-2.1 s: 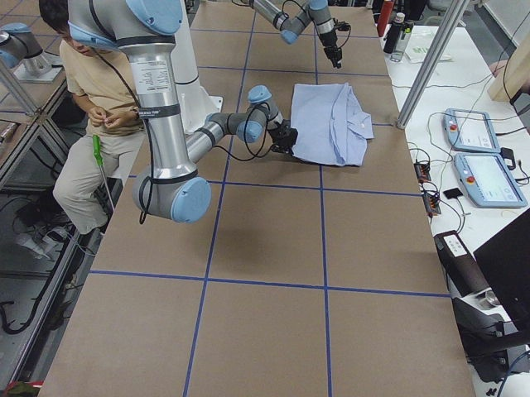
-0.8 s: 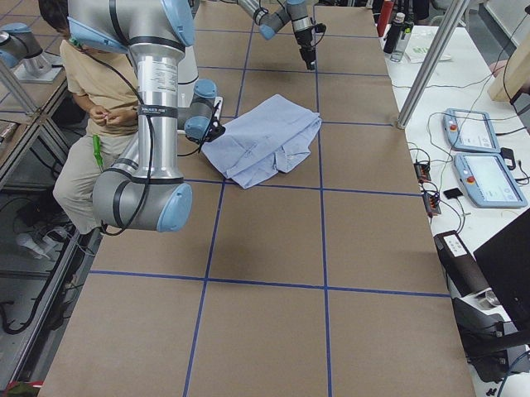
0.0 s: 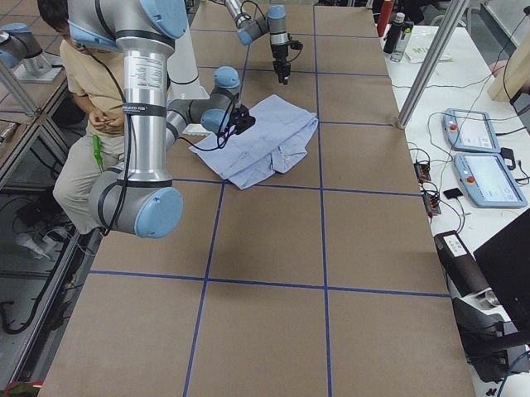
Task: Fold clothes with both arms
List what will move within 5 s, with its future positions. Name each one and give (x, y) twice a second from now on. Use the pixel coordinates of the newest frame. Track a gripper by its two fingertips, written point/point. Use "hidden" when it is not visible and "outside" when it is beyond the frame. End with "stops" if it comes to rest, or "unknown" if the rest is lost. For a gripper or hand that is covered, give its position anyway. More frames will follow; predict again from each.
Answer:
light blue shirt: (258, 141) (258, 141) (258, 141) (258, 141) (265, 138) (280, 130) (295, 123) (300, 120) stops
robot's left gripper: (282, 84)/(286, 85) (268, 94)/(272, 96) (268, 97)/(272, 99) (269, 98)/(273, 100) (275, 98)/(275, 98) (301, 89)/(301, 89) (338, 88)/(338, 88) (346, 83)/(348, 85) (324, 64)/(327, 66) (309, 53)/(310, 55) (306, 51)/(307, 53)
robot's right gripper: (241, 127)/(225, 138) (271, 127)/(255, 139) (275, 133)/(258, 145) (275, 135)/(258, 147) (275, 136)/(258, 147) (275, 135)/(258, 147) (274, 134)/(257, 146) (277, 123)/(262, 135) (268, 112)/(256, 125) (255, 108)/(249, 121) (254, 109)/(254, 119)

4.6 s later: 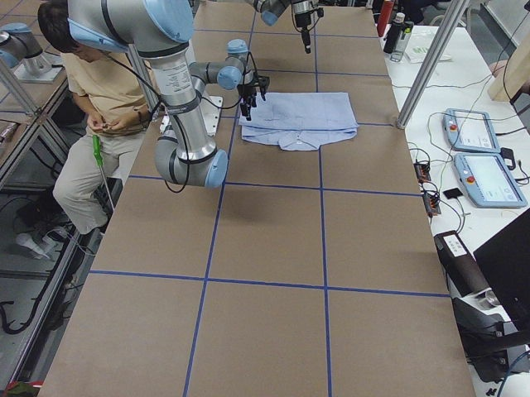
robot's right gripper: (254, 108)/(250, 120) (254, 110)/(254, 120) (253, 119)/(255, 126) (251, 126)/(254, 133) (245, 136)/(248, 143) (247, 132)/(251, 140) (256, 118)/(251, 128) (261, 121)/(246, 131) (259, 127)/(242, 135) (255, 131)/(238, 138) (251, 133)/(237, 139)

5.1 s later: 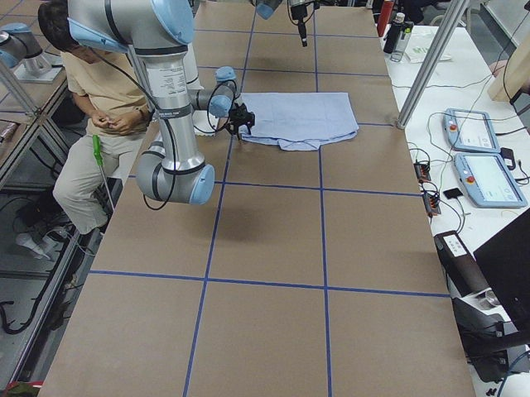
robot's left gripper: (305, 46)/(305, 47) (305, 46)/(305, 48) (296, 52)/(300, 52) (268, 72)/(274, 73) (248, 86)/(256, 87) (239, 92)/(247, 93) (238, 95)/(244, 96) (239, 97)/(243, 98) (241, 93)/(241, 93) (247, 78)/(247, 78) (275, 70)/(275, 70)
robot's right gripper: (250, 134)/(239, 139) (245, 136)/(245, 136) (246, 132)/(245, 132) (246, 132)/(245, 132) (246, 132)/(245, 133) (246, 132)/(245, 132) (245, 132)/(245, 132) (245, 132)/(245, 133) (245, 132)/(245, 132) (255, 119)/(254, 119) (287, 110)/(286, 110)

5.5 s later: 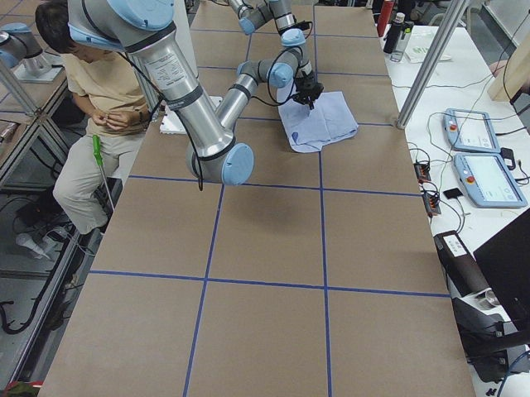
robot's left gripper: (298, 71)/(298, 71) (316, 74)/(317, 74) (328, 81)/(328, 81) (335, 86)/(335, 86) (339, 82)/(346, 82) (339, 77)/(346, 78) (328, 57)/(330, 59) (321, 29)/(318, 32) (315, 9)/(310, 15) (307, 5)/(299, 11) (306, 2)/(299, 8)
robot's right gripper: (311, 108)/(311, 108) (330, 109)/(330, 109) (342, 115)/(341, 115) (345, 122)/(345, 123) (355, 121)/(348, 124) (363, 117)/(347, 126) (356, 132)/(344, 145) (334, 176)/(330, 195) (305, 229)/(308, 253) (290, 236)/(293, 262) (286, 241)/(287, 267)

